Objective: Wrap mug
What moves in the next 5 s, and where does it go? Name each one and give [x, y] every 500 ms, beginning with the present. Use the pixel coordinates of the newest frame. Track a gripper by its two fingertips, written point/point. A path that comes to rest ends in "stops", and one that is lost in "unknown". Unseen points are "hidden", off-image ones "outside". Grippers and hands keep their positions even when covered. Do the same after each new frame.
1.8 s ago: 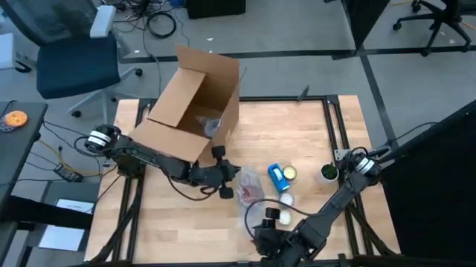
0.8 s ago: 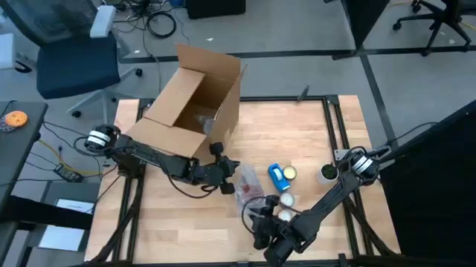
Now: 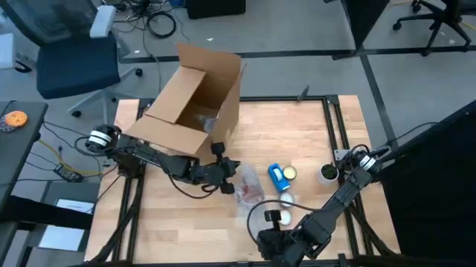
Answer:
left gripper: [241, 162]/[241, 164] [241, 161]/[241, 163] [240, 160]/[240, 162] [240, 160]/[240, 162] [240, 160]/[240, 162] [241, 165]/[241, 168] [243, 172]/[243, 174] [244, 178]/[244, 180] stops
right gripper: [260, 231]/[264, 228] [255, 228]/[260, 226] [251, 225]/[256, 223] [249, 220]/[252, 215] [247, 215]/[249, 207] [249, 214]/[252, 207] [252, 213]/[256, 209] [256, 213]/[260, 211] [264, 215]/[268, 212] [269, 214]/[273, 212] [273, 212]/[277, 210]

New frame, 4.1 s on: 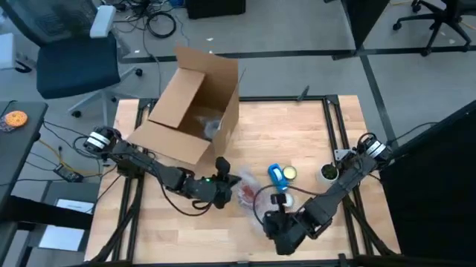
left gripper: [242, 177]/[242, 179] [242, 178]/[242, 180] [242, 178]/[242, 180] [242, 178]/[242, 180] [240, 198]/[239, 200] [243, 203]/[242, 206] [247, 200]/[246, 203] [243, 197]/[242, 202] [236, 196]/[235, 203] [228, 194]/[228, 204] [237, 192]/[237, 204]
right gripper: [266, 215]/[269, 213] [270, 214]/[273, 211] [274, 212]/[278, 210] [278, 211]/[282, 208] [264, 205]/[267, 203] [252, 198]/[256, 196] [244, 194]/[248, 191] [240, 193]/[243, 190] [239, 192]/[241, 189] [238, 192]/[239, 189] [244, 192]/[246, 189]

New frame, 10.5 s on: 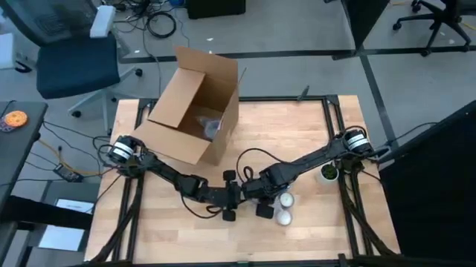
bubble wrap sheet: [266, 199] [266, 198] [261, 198] [254, 198] stops
left gripper: [248, 189]/[248, 200] [249, 189]/[249, 200] [250, 185]/[250, 196] [249, 179]/[249, 188] [239, 166]/[239, 179] [236, 165]/[237, 176] [239, 161]/[239, 172] [224, 163]/[225, 174] [215, 165]/[216, 175] stops
right gripper: [252, 195]/[252, 188] [255, 197]/[255, 191] [254, 196]/[254, 190] [249, 194]/[249, 189] [245, 200]/[245, 194] [248, 201]/[248, 195] [249, 208]/[251, 200] [248, 205]/[249, 197] [248, 202]/[249, 193] [252, 201]/[252, 191] [254, 201]/[254, 191]

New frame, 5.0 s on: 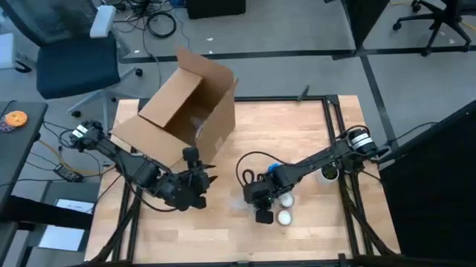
cardboard box: [186, 113] [186, 113] [186, 113] [186, 113] [186, 113] [186, 113] [186, 113] [186, 113] [186, 113] [188, 115] [198, 126]
left gripper: [216, 166]/[218, 177] [217, 170]/[219, 180] [222, 175]/[223, 186] [220, 190]/[220, 201] [214, 202]/[214, 214] [208, 182]/[211, 192] [197, 161]/[203, 172] [196, 142]/[203, 154] [203, 130]/[212, 142] [207, 133]/[215, 141] [213, 159]/[215, 160]
right gripper: [254, 201]/[254, 191] [254, 202]/[254, 191] [253, 200]/[253, 189] [255, 207]/[256, 195] [257, 209]/[260, 198] [255, 204]/[260, 193] [255, 201]/[262, 191] [256, 201]/[264, 192] [256, 203]/[264, 194] [256, 214]/[258, 201] [257, 223]/[251, 198]

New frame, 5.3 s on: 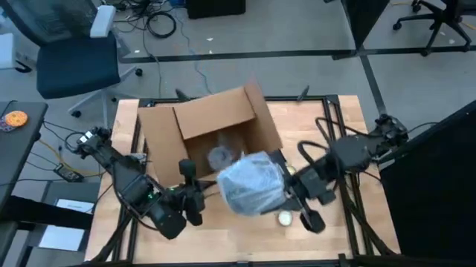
red mug: [253, 185] [227, 156] [228, 156] hidden hidden hidden hidden [248, 160] [245, 159] hidden hidden
bubble wrap sheet: [251, 184] [225, 155] [228, 156] [243, 160] [245, 161] hidden hidden [248, 160] [245, 159] hidden hidden
cardboard box: [210, 139] [228, 154] [233, 163] [234, 168] [235, 169] [234, 170] [234, 168] [234, 164] [232, 160] stops
yellow candle tin: [289, 173] [289, 173] hidden [293, 173] [300, 174] [303, 174] hidden hidden [303, 174] stops
left gripper: [217, 182]/[218, 184] [223, 192]/[223, 194] [223, 202]/[223, 205] [224, 206]/[224, 208] [224, 208]/[224, 210] [223, 209]/[223, 211] [223, 205]/[223, 207] [225, 200]/[225, 202] [223, 195]/[222, 201] [216, 179]/[217, 188] [208, 156]/[215, 166]
right gripper: [260, 214]/[251, 182] [233, 180]/[225, 155] [234, 175]/[229, 154] [242, 172]/[239, 154] [242, 172]/[240, 153] [241, 172]/[240, 150] [252, 170]/[252, 147] [269, 166]/[268, 146] [273, 156]/[272, 141] [281, 151]/[281, 137] [283, 146]/[286, 132]

